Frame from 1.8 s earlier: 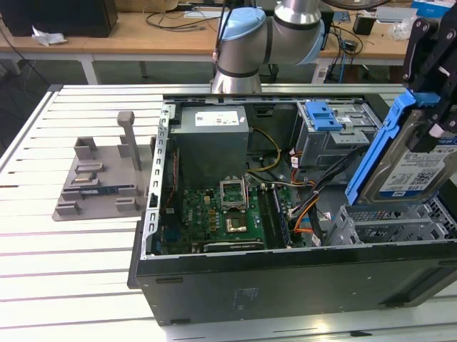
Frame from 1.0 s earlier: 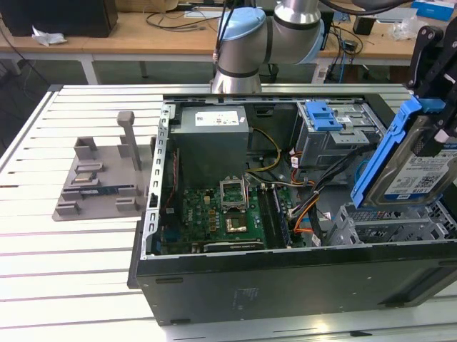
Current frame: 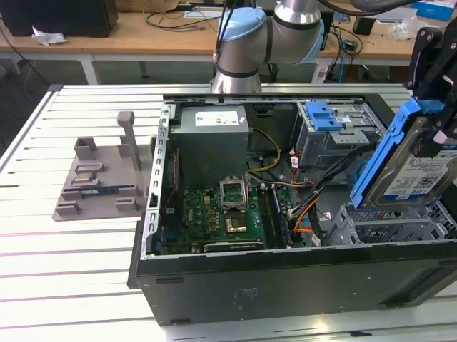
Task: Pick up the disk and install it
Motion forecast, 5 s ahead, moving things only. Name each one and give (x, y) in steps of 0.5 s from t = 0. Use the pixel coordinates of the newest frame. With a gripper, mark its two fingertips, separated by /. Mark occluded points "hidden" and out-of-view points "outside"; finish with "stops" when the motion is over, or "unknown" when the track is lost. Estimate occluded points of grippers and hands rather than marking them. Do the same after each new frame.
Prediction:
hard disk in blue caddy: (418, 159) (415, 163) (413, 167) (409, 173) (404, 180) (400, 187) (388, 206) (371, 234) stops
black two-finger gripper: (418, 147)/(423, 156) (416, 151)/(421, 160) (414, 155)/(418, 165) (409, 162)/(413, 171) (404, 169)/(408, 178) (399, 175)/(403, 185) (391, 179)/(399, 190) (380, 180)/(396, 195) (388, 182)/(392, 186) (391, 182)/(395, 186) (396, 182)/(400, 186)

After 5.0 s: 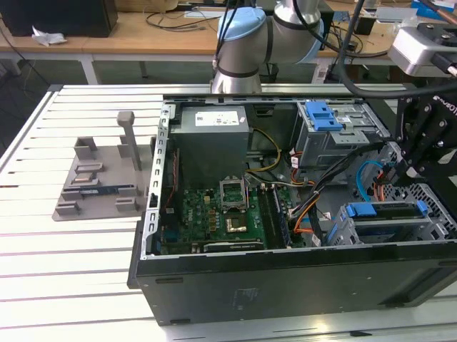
black two-finger gripper: (396, 182)/(400, 186) (401, 181)/(406, 185) (407, 181)/(412, 185) (411, 179)/(415, 184) (405, 175)/(411, 180) (399, 171)/(406, 177) (393, 166)/(402, 174) (390, 165)/(399, 172) (391, 167)/(399, 173) (392, 170)/(400, 175) (393, 172)/(400, 176)

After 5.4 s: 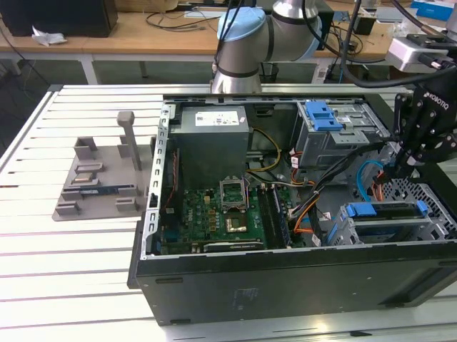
red and orange power cable: (380, 185) (384, 188) (388, 192) stops
black two-finger gripper: (393, 174)/(400, 177) (398, 185)/(403, 188) (402, 195)/(407, 199) (401, 199)/(406, 202) (400, 201)/(405, 205) (400, 203)/(405, 206) (399, 204)/(404, 207) (399, 205)/(404, 208) (400, 203)/(405, 207) (402, 200)/(407, 204) (407, 190)/(413, 194)

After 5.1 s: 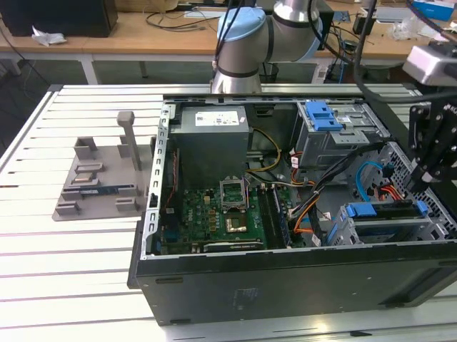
black two-finger gripper: (408, 188)/(414, 192) (413, 182)/(419, 186) (414, 176)/(425, 183) (414, 170)/(428, 181) (412, 164)/(426, 178) (405, 159)/(420, 173) (395, 160)/(409, 174) (383, 163)/(396, 177) (385, 169)/(393, 177) (386, 175)/(391, 178) (389, 182)/(394, 185)

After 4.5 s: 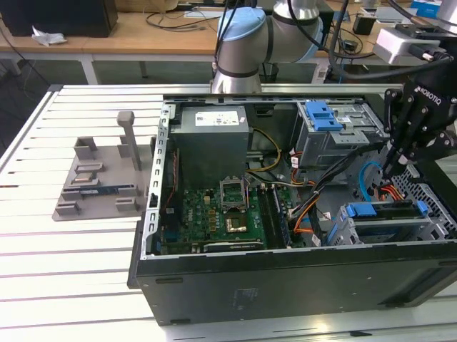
blue SATA data cable: (370, 177) (371, 180) (372, 183) (372, 186) stops
black two-finger gripper: (386, 175)/(391, 178) (389, 182)/(394, 185) (391, 188)/(396, 192) (390, 196)/(395, 200) (389, 201)/(394, 205) (389, 203)/(394, 207) (387, 204)/(392, 207) (387, 204)/(392, 207) (389, 203)/(394, 207) stops

